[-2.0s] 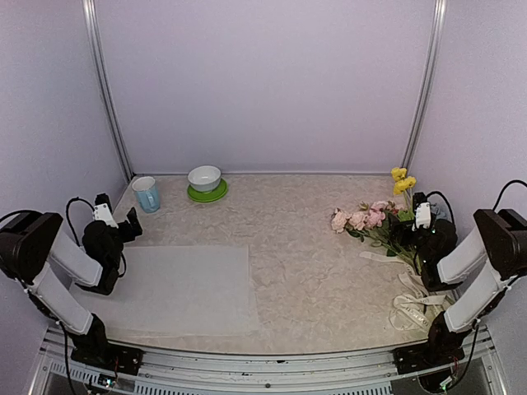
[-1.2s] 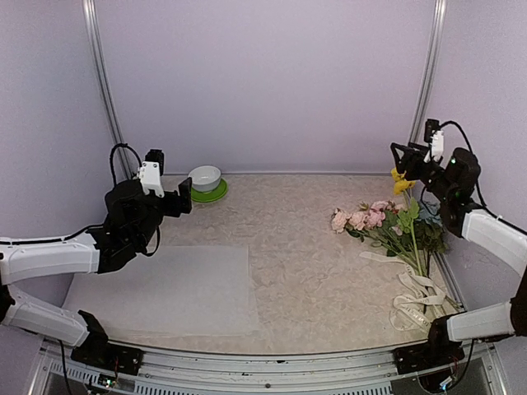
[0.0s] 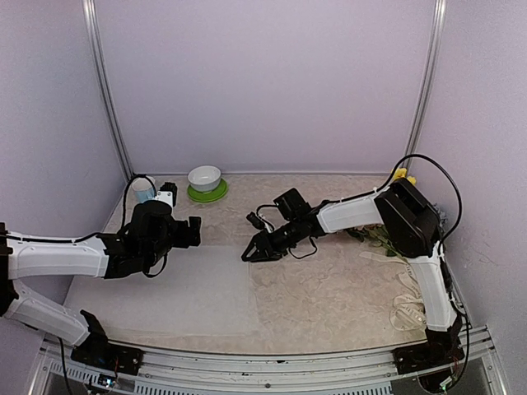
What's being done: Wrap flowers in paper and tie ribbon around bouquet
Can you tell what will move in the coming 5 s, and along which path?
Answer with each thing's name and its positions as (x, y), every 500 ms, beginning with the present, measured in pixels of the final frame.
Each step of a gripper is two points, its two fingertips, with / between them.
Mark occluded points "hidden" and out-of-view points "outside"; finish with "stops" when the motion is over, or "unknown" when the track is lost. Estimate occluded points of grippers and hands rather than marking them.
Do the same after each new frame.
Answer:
white wrapping paper: (167, 290) (167, 288) (187, 272) (257, 232) (287, 212) (265, 213) (247, 203) (241, 199) (249, 215) (257, 230) (258, 252)
robot's left gripper: (167, 218)/(200, 220) (166, 218)/(199, 220) (194, 213)/(223, 232) (220, 219)/(247, 256) (228, 206)/(234, 211) (209, 160)/(209, 160) (198, 150)/(199, 151) (182, 131)/(182, 131) (145, 91)/(145, 91) (196, 134)/(196, 134) (222, 183)/(222, 183)
robot's right gripper: (243, 259)/(251, 261) (237, 260)/(239, 261) (249, 214)/(249, 214) (286, 137)/(286, 137) (289, 138)/(290, 138) (318, 151)/(340, 141) (351, 194)/(366, 182) (355, 186)/(355, 186) (387, 141)/(387, 141) (347, 171)/(347, 171) (340, 210)/(340, 210)

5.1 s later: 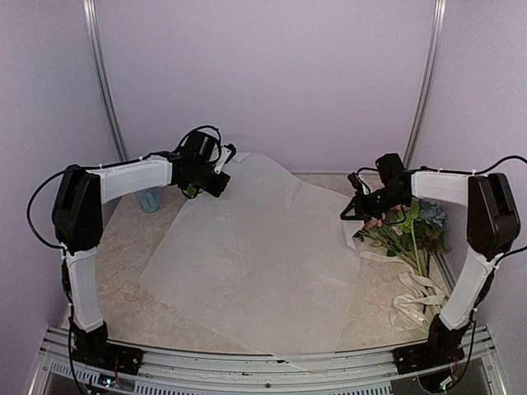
white wrapping paper: (258, 257) (268, 266) (275, 269) (275, 269) (271, 264) (262, 263) stops
yellow flower stem: (410, 218) (410, 218) (410, 218) (410, 218) (410, 218) (410, 218) (410, 218) (410, 218) (411, 219) (413, 220) (426, 180)
robot's left gripper: (223, 184)/(223, 184) (237, 190)/(242, 194) (221, 162)/(246, 180) (196, 254)/(214, 262) (197, 263)/(216, 269) (188, 256)/(207, 261) (188, 247)/(210, 255) (197, 224)/(225, 235) (200, 224)/(227, 237) (200, 224)/(227, 237) (204, 223)/(232, 238)
robot's right gripper: (342, 216)/(343, 216) (351, 222)/(353, 223) (363, 200)/(389, 198) (314, 229)/(334, 218) (290, 281)/(306, 269) (273, 276)/(288, 268) (322, 206)/(334, 205) (401, 227)/(413, 230) (409, 232)/(418, 234) (412, 240)/(413, 240) (428, 188)/(429, 189)

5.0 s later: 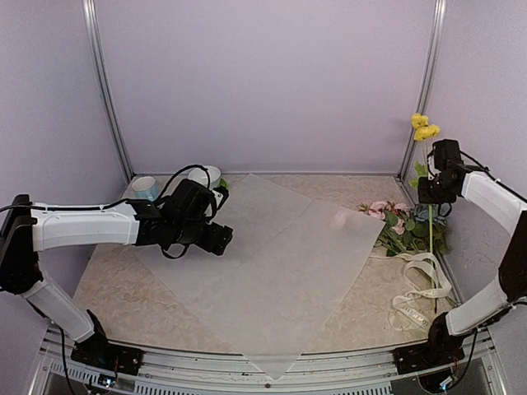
white wrapping paper: (261, 263) (261, 263) (261, 263) (261, 263) (261, 263) (260, 267) (257, 271) stops
yellow flower stem: (427, 183) (418, 89) (371, 91) (299, 128) (284, 128) (267, 158) (257, 184) (257, 207) (258, 214) stops
cream printed ribbon: (418, 290) (414, 278) (412, 285) stops
robot's left gripper: (204, 224)/(231, 238) (223, 209)/(251, 228) (236, 206)/(262, 226) (277, 208)/(294, 224) (287, 213)/(288, 214) (267, 217)/(268, 217) (259, 223)/(260, 223) (252, 236)/(258, 235) (241, 231)/(260, 227) (240, 200)/(262, 201) (238, 204)/(260, 207)
robot's right gripper: (428, 193)/(428, 193) (419, 128)/(420, 128) (399, 101)/(400, 101) (281, 161)/(281, 160) (273, 165)/(273, 165) (326, 155)/(341, 156) (362, 180)/(381, 179) (366, 185)/(387, 183) (403, 200)/(419, 201) (389, 238)/(404, 238) (380, 248)/(386, 247)

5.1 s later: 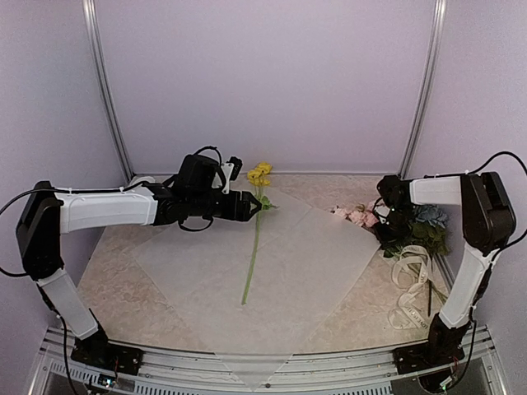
pale peach flower stem: (371, 234) (389, 173) (405, 103) (350, 122) (280, 184) (270, 207) (272, 212) (275, 218) stops
pink flower stem: (405, 235) (405, 235) (405, 235) (405, 235) (405, 235) (405, 235) (405, 235) (405, 235) (405, 235) (405, 235) (410, 223)
cream printed ribbon: (410, 286) (404, 283) (402, 281) stops
robot's left gripper: (239, 204)/(260, 207) (239, 207)/(261, 211) (242, 189)/(265, 198) (228, 189)/(253, 196) (214, 202)/(239, 205) (213, 204)/(238, 207) (212, 204)/(238, 207) (213, 203)/(243, 210) (215, 202)/(245, 211) stops
robot's right gripper: (383, 247)/(388, 246) (400, 194)/(400, 194) (435, 125)/(435, 125) (334, 148)/(334, 148) (276, 210)/(276, 210) (267, 207)/(269, 209) (274, 202)/(287, 205) (397, 213)/(413, 214) (407, 241)/(419, 240) (406, 250)/(413, 249) (415, 240)/(415, 240)

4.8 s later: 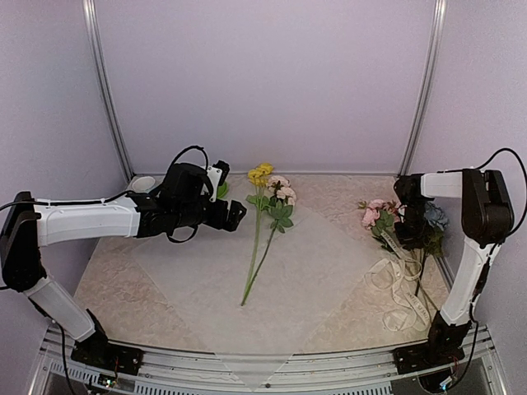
pink flower stem: (406, 235) (427, 178) (413, 117) (314, 134) (263, 149) (252, 195) (250, 210) (245, 215) (240, 220) stops
pink flower stem: (389, 236) (389, 236) (389, 236) (389, 236) (389, 236) (389, 236) (389, 236) (389, 236) (389, 236) (384, 234) (388, 193)
robot's left gripper: (215, 202)/(245, 212) (218, 198)/(248, 208) (219, 197)/(250, 207) (252, 195)/(271, 207) (262, 196)/(262, 197) (250, 226)/(251, 226) (250, 237)/(254, 236) (242, 240)/(258, 235) (233, 202)/(263, 202) (225, 198)/(256, 202) (225, 198)/(256, 203)
robot's right gripper: (411, 248)/(411, 248) (419, 189)/(419, 189) (435, 111)/(436, 111) (279, 168)/(279, 168) (256, 160)/(257, 160) (289, 164)/(310, 163) (331, 180)/(355, 177) (356, 194)/(377, 191) (367, 232)/(390, 227) (371, 225)/(382, 221) (369, 204)/(369, 204)

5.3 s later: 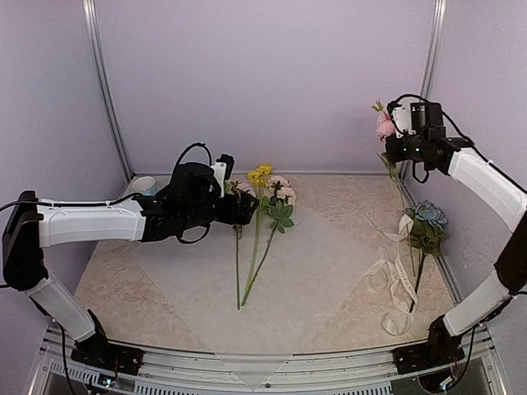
pink flower stem: (393, 160) (360, 133) (318, 133) (288, 148) (262, 168) (250, 202) (255, 215) (260, 221) stops
blue flower bunch: (424, 235) (424, 235) (424, 235) (424, 235) (424, 235) (424, 235) (424, 235) (424, 235) (424, 235) (425, 231) (433, 212)
cream printed ribbon: (393, 276) (392, 279) (391, 281) (391, 281) (391, 281) (391, 281) (391, 281) (391, 281) (391, 281) (393, 279) (404, 273)
robot's left gripper: (226, 197)/(258, 203) (241, 191)/(272, 205) (273, 196)/(290, 214) (288, 207)/(292, 212) (263, 196)/(264, 196) (252, 231)/(253, 231) (250, 232)/(260, 229) (227, 192)/(257, 192) (211, 188)/(244, 192) stops
robot's right gripper: (390, 144)/(391, 144) (420, 86)/(421, 86) (299, 130)/(299, 130) (286, 134)/(286, 134) (289, 129)/(312, 132) (312, 157)/(344, 154) (326, 164)/(358, 160) (397, 226)/(420, 234) (417, 252)/(430, 260) (421, 265)/(423, 266) (437, 231)/(438, 231)

